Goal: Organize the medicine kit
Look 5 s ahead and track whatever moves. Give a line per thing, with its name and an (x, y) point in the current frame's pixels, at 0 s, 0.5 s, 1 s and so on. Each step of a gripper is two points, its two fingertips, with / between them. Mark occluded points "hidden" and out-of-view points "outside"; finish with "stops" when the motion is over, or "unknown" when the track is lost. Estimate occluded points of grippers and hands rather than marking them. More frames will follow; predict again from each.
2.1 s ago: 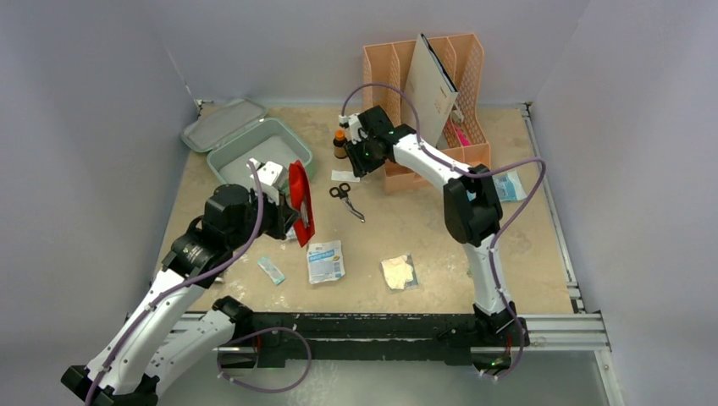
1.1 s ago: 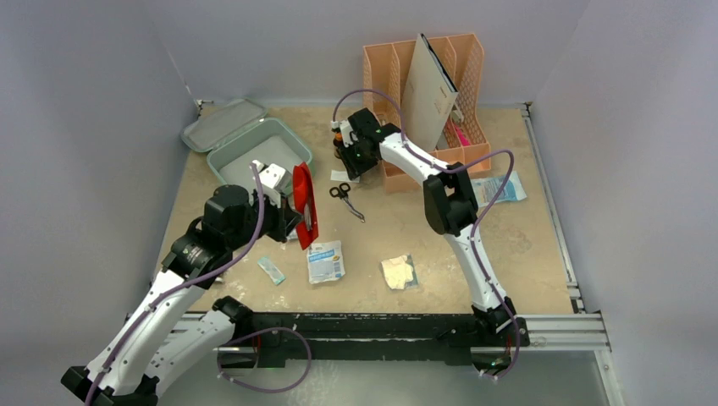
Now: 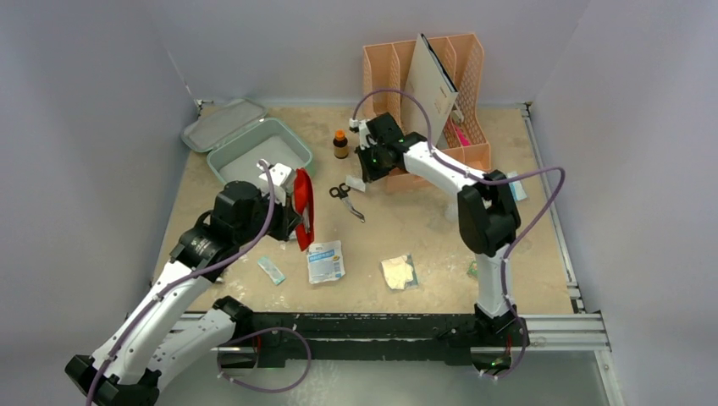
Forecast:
red first aid pouch: (304, 210) (310, 211) (318, 212) (327, 214) (330, 213) (331, 211) (332, 210) (313, 200) (274, 175) (239, 161) (208, 156)
small white sachet: (356, 183) (363, 200) (355, 209) (349, 201) (338, 197) hidden hidden hidden hidden hidden hidden
robot's left gripper: (302, 217)/(303, 218) (306, 219)/(308, 220) (317, 218)/(318, 219) (326, 218)/(327, 219) (328, 217)/(329, 218) (327, 216)/(328, 216) (326, 215)/(327, 215) (316, 216)/(318, 216) (279, 188)/(280, 188) (228, 170)/(230, 170) (220, 164)/(222, 164)
robot's right gripper: (364, 180)/(364, 180) (379, 191)/(379, 191) (365, 197)/(365, 197) (361, 190)/(361, 190) (344, 187)/(344, 187) (332, 222)/(332, 222) (335, 231)/(335, 231) (328, 220)/(336, 218) (329, 229)/(337, 226) (301, 261)/(312, 255) (267, 276)/(277, 269)

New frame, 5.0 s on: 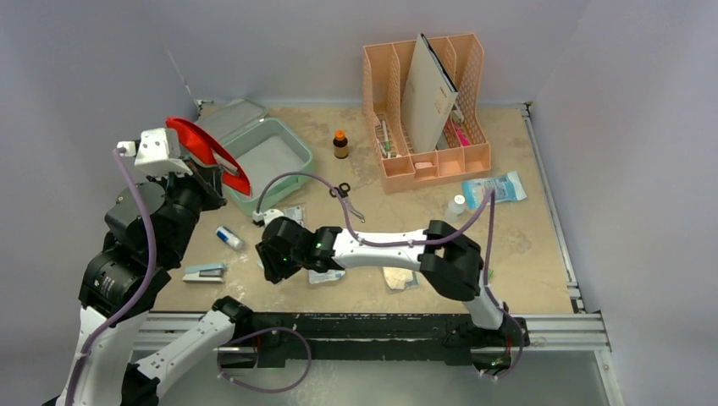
red first aid pouch: (208, 156) (216, 160) (213, 164) (228, 176) (266, 196) (309, 208) (322, 208) (324, 209) (331, 207) (328, 208) (334, 228)
narrow teal bandage packet: hidden (270, 270) (275, 273) (299, 256) (326, 217) (327, 207) (322, 211) (328, 213) (334, 218) hidden hidden
robot's left gripper: (220, 164)/(221, 163) (227, 168)/(228, 168) (223, 172)/(225, 172) (230, 183)/(232, 183) (272, 206)/(274, 207) (307, 216)/(309, 216) (320, 216)/(321, 216) (323, 215)/(324, 216) (328, 214)/(328, 214) (325, 214)/(326, 215) (339, 233)/(340, 234)
robot's right gripper: (267, 276)/(278, 269) (267, 277)/(277, 269) (273, 271)/(274, 269) (297, 257)/(297, 257) (330, 215)/(330, 215) (326, 203)/(326, 203) (323, 210)/(323, 210) (327, 204)/(327, 204) (330, 201)/(334, 201) (352, 209)/(361, 207) (358, 210)/(381, 192)

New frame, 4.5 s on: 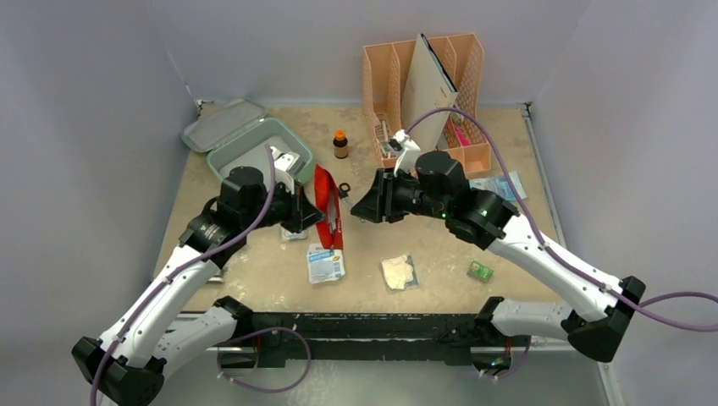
red first aid pouch: (328, 207) (334, 228) (341, 249) (353, 244) (376, 204) (383, 183) (372, 163) (373, 158) (378, 163) (380, 167) (375, 170)
robot's left gripper: (325, 214)/(326, 215) (339, 233)/(339, 233) (340, 247)/(340, 248) (342, 246)/(342, 247) (334, 223)/(339, 232) (331, 209)/(339, 223) (339, 197)/(347, 217) (339, 185)/(348, 209) (327, 181)/(337, 201) (335, 182)/(342, 194) (340, 191)/(342, 195)
robot's right gripper: (352, 209)/(361, 207) (358, 210)/(381, 192) (341, 210)/(361, 192) (348, 197)/(348, 197) (370, 161)/(370, 161) (398, 138)/(398, 138) (397, 117)/(397, 117) (401, 111)/(401, 111) (402, 118)/(402, 118) (397, 123)/(397, 123) (395, 123)/(395, 123)

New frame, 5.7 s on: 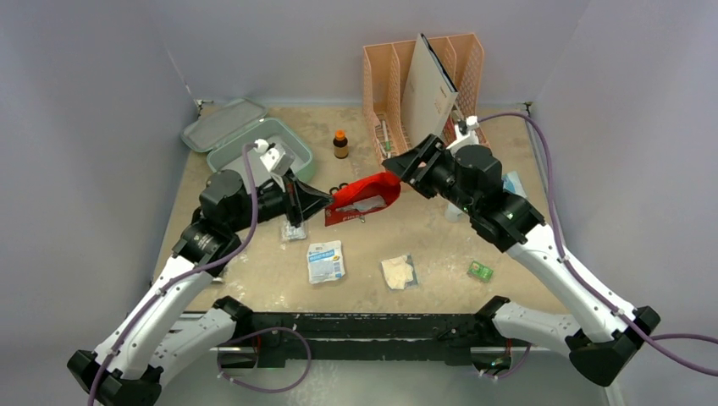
red first aid pouch: (362, 197) (348, 203) (346, 201) (346, 203) (346, 202) (347, 204) (346, 210) (351, 204) (340, 206) (336, 212) (338, 217)
robot's left gripper: (333, 197)/(334, 197) (330, 201)/(331, 202) (331, 192)/(332, 192) (332, 191)/(333, 191) (332, 192)/(333, 192) (334, 193)/(335, 193) (337, 196)/(345, 200) (325, 202)/(335, 217) (327, 191)/(338, 208) (334, 205)/(335, 206) (332, 210)/(332, 211)
robot's right gripper: (384, 161)/(399, 171) (387, 185)/(416, 188) (361, 202)/(372, 196) (326, 225)/(336, 216) (324, 214)/(333, 207) (329, 210)/(329, 210) (336, 210)/(336, 210) (343, 197)/(343, 197) (336, 197)/(336, 197) (332, 202)/(333, 201) (341, 217)/(341, 217)

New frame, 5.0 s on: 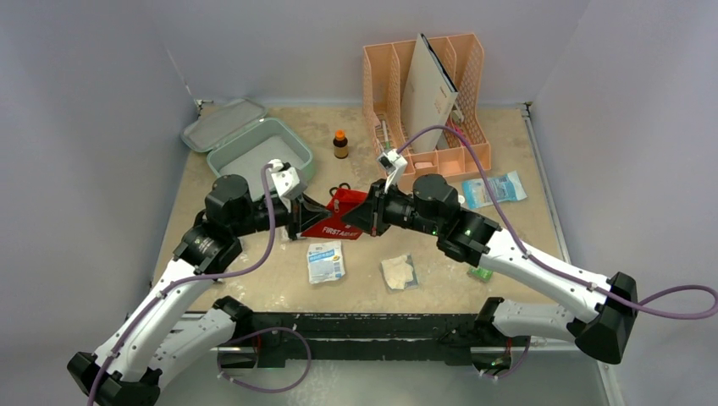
robot's left gripper: (332, 210)/(333, 211) (334, 210)/(335, 211) (335, 212)/(336, 213) (333, 211)/(334, 213) (330, 211)/(331, 212) (327, 208)/(328, 209) (327, 208)/(328, 209) (329, 200)/(330, 201) stops
robot's right gripper: (342, 217)/(342, 217) (337, 219)/(341, 215) (332, 214)/(336, 210) (336, 209)/(336, 209) (342, 207)/(342, 207) (339, 201)/(341, 203) (350, 195)/(360, 187) (339, 206)/(353, 191) (327, 197)/(343, 185) (334, 193)/(343, 188) (330, 189)/(337, 185)

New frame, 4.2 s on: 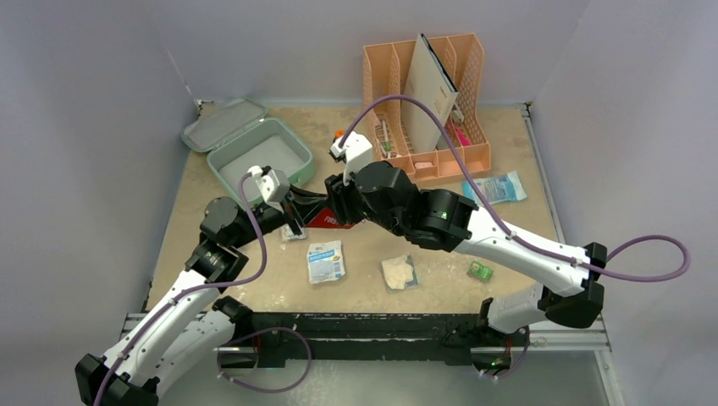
red first aid pouch: (332, 207) (331, 207) (331, 208) (330, 214) (329, 221) (327, 221) (325, 219) (326, 221) (326, 223) (327, 225) (332, 242)
robot's left gripper: (332, 196)/(333, 198) (330, 196)/(331, 197) (329, 197)/(330, 199) (328, 199)/(329, 201) (320, 194)/(328, 204) (318, 185)/(331, 191) (328, 184)/(341, 190) (340, 192)/(341, 192) (340, 198)/(341, 199) (340, 204)/(341, 205) (334, 192)/(343, 204)
robot's right gripper: (327, 199)/(342, 189) (337, 188)/(343, 184) (329, 191)/(336, 186) (337, 197)/(337, 197) (338, 204)/(338, 204) (335, 205)/(335, 204) (333, 205)/(333, 205) (334, 206)/(334, 206) (335, 212)/(335, 212) (334, 218)/(334, 218) (334, 227)/(335, 226)

